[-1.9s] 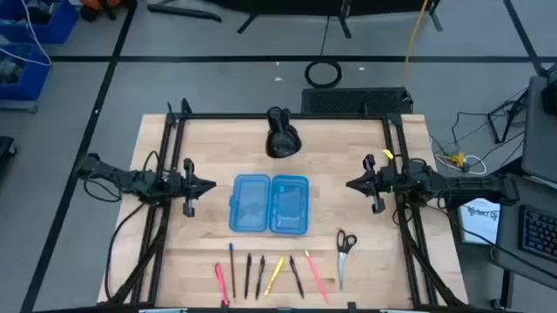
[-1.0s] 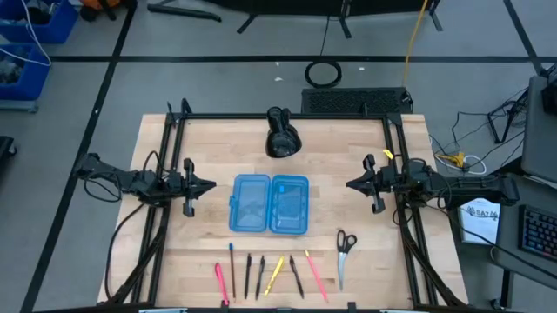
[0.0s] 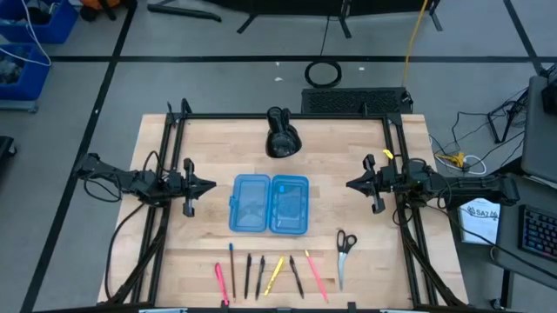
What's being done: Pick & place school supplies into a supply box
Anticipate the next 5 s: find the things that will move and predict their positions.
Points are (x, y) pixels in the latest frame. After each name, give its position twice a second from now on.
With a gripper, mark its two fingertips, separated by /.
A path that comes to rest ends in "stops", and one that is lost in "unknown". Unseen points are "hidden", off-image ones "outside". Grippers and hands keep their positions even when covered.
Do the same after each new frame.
robot's left gripper: (216, 183)/(216, 185) (216, 183)/(216, 185) (216, 183)/(216, 185) (216, 183)/(216, 185) (216, 183)/(216, 185) (218, 191)/(218, 191) (220, 178)/(220, 178) (223, 207)/(223, 207) (221, 237)/(221, 237) (230, 250)/(232, 251) (233, 251)/(238, 252)

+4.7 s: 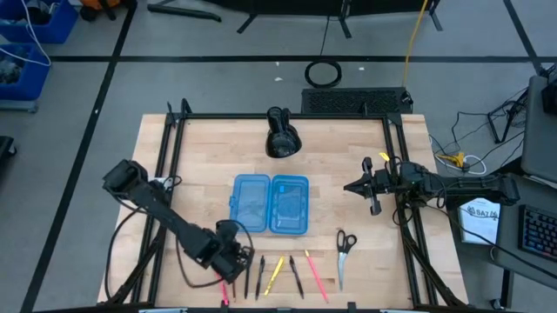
brown pencil with blue cap: (232, 270) (232, 270) (232, 270) (232, 270) (231, 271) (231, 272) (232, 273) (249, 251) (275, 217) (284, 204) (284, 203)
robot's left gripper: (238, 248)/(238, 248) (229, 248)/(240, 250) (224, 245)/(237, 247) (227, 249)/(240, 251) (228, 250)/(233, 251) (232, 248)/(234, 249) (237, 248)/(239, 248) (256, 230)/(257, 230) (286, 189)/(287, 190) (288, 190)/(289, 190) (289, 184)/(290, 184)

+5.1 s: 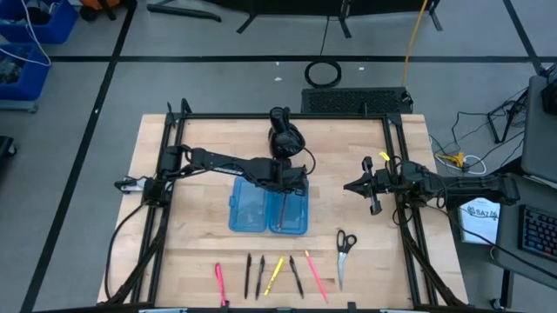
robot's left gripper: (287, 183)/(289, 184) (282, 182)/(283, 182) (279, 185)/(281, 185) (277, 187)/(279, 187) (276, 187)/(281, 188) (279, 183)/(287, 187) (288, 221)/(291, 231) (286, 228)/(287, 244) (283, 228)/(281, 242) (279, 227)/(278, 240) (280, 231)/(279, 238)

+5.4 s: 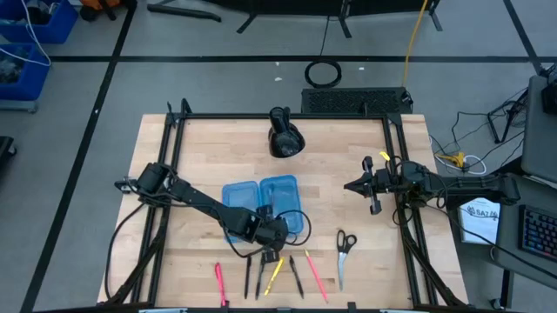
brown pencil with blue cap: (273, 207) (267, 215) stops
blue plastic supply box: (262, 209) (262, 215) (260, 218) stops
robot's left gripper: (280, 235)/(280, 236) (277, 244)/(277, 245) (277, 247)/(277, 249) (282, 246)/(282, 254) (264, 245)/(267, 255) (222, 270)/(222, 271) (213, 291)/(213, 291) (217, 282)/(218, 282) (215, 277)/(229, 280) (203, 272)/(223, 273) (204, 269)/(221, 271)

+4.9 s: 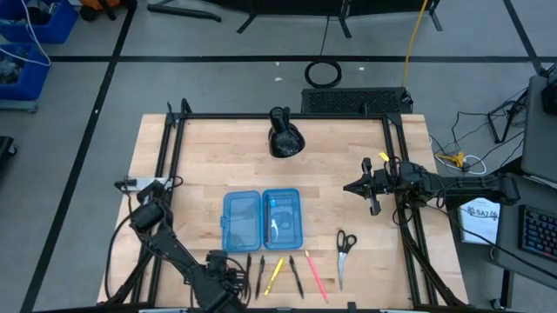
robot's left gripper: (207, 268)/(223, 270) (216, 253)/(230, 258) (197, 238)/(204, 240) (215, 275)/(218, 275) (213, 262)/(216, 264) (215, 258)/(215, 263) (217, 258)/(214, 264) (222, 254)/(209, 263) (230, 254)/(217, 261) (233, 260)/(220, 267) (230, 263)/(216, 268)

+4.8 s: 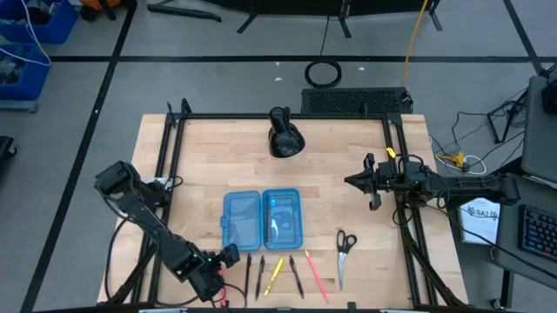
pink pen: (220, 284) (220, 284) (222, 284) (224, 284) (226, 284) (226, 283) (227, 280) (230, 273) (240, 256) (250, 241) hidden
robot's left gripper: (234, 262)/(221, 268) (227, 269)/(212, 274) (226, 272)/(214, 276) (226, 272)/(221, 274) (225, 273)/(222, 274) (226, 272)/(223, 274) (226, 272)/(224, 273) (224, 262)/(222, 263) (236, 241)/(234, 242) (263, 215)/(260, 215) (282, 208)/(279, 208)

